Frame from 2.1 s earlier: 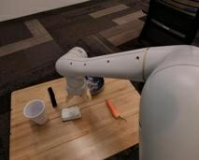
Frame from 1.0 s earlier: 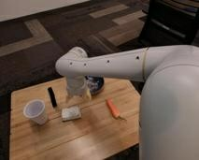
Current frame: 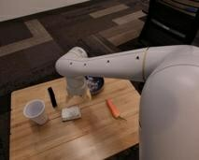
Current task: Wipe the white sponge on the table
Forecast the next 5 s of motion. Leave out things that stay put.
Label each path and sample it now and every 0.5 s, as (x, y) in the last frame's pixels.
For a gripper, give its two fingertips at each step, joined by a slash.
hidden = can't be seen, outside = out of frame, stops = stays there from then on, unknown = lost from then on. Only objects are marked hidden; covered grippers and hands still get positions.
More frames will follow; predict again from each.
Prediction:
robot's right gripper: (70, 105)/(89, 103) (70, 105)/(89, 103) (70, 105)/(89, 103) (70, 105)/(89, 103) (70, 105)/(89, 103) (70, 108)/(89, 102) (63, 113)/(80, 101) (71, 119)/(80, 101) (76, 117)/(82, 99) (76, 117)/(81, 99) (73, 115)/(75, 97)

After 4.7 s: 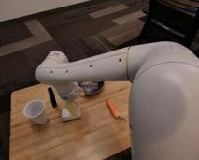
robot's right gripper: (76, 116)/(80, 98) (70, 116)/(72, 97) (69, 118)/(70, 100) (67, 118)/(65, 101) (69, 121)/(66, 104) (69, 123)/(66, 106) (69, 123)/(66, 107) (70, 124)/(67, 108) (69, 122)/(67, 111) (68, 116)/(68, 115) (71, 115)/(71, 114)

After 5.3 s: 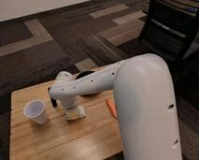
white sponge: (76, 113) (85, 114) (85, 118) (74, 123) (71, 122) (75, 122) (82, 123) (88, 125) (89, 127) (87, 123) (88, 117)
robot's right gripper: (76, 115)/(76, 114) (83, 117)/(83, 115) (80, 121)/(80, 120) (70, 125)/(70, 123) (66, 123)/(66, 122) (71, 125)/(71, 124) (80, 125)/(80, 124) (89, 128)/(89, 127) (85, 131)/(85, 129) (83, 124)/(83, 123) (86, 118)/(86, 116)

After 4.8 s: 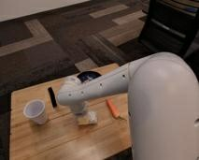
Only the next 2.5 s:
robot's right gripper: (85, 119)/(85, 118) (86, 119)/(86, 116) (86, 119)/(86, 116) (86, 121)/(86, 114) (87, 128)/(85, 108) (87, 128)/(85, 108)

